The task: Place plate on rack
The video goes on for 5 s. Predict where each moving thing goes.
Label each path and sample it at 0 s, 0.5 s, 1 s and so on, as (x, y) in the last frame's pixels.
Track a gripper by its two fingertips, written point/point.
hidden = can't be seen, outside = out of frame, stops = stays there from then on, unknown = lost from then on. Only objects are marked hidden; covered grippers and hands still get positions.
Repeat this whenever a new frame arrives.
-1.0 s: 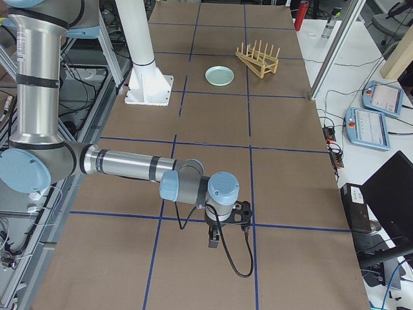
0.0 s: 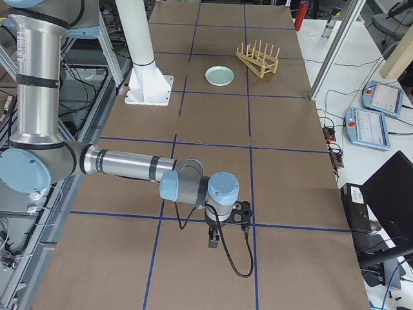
pale green plate: (219, 76) (219, 76) (219, 76) (219, 76) (219, 76) (219, 76) (220, 74) (221, 73) (221, 72) (241, 52) (261, 33)
right gripper: outside outside outside (242, 53)/(237, 46) (237, 69)/(232, 62) (231, 85)/(228, 79) (230, 84)/(228, 79) (229, 81)/(228, 77) (229, 77)/(228, 75) (249, 50)/(249, 49) (268, 23)/(267, 23)

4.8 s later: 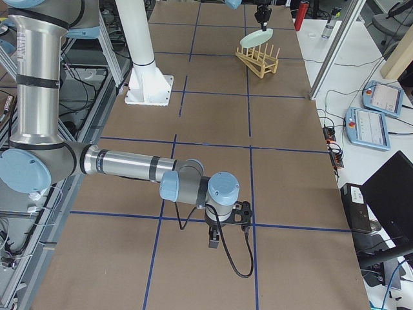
pale green plate: (256, 38) (268, 26) (276, 24) (275, 30) (272, 37) (270, 42) (268, 46) (269, 50) stops
right gripper: (265, 30)/(264, 30) (274, 13)/(273, 13) (279, 9)/(278, 10) (278, 15)/(277, 16) (275, 23)/(274, 25) (273, 28)/(271, 29) (271, 30)/(268, 33) (273, 27)/(267, 36) (261, 29)/(256, 29) outside outside

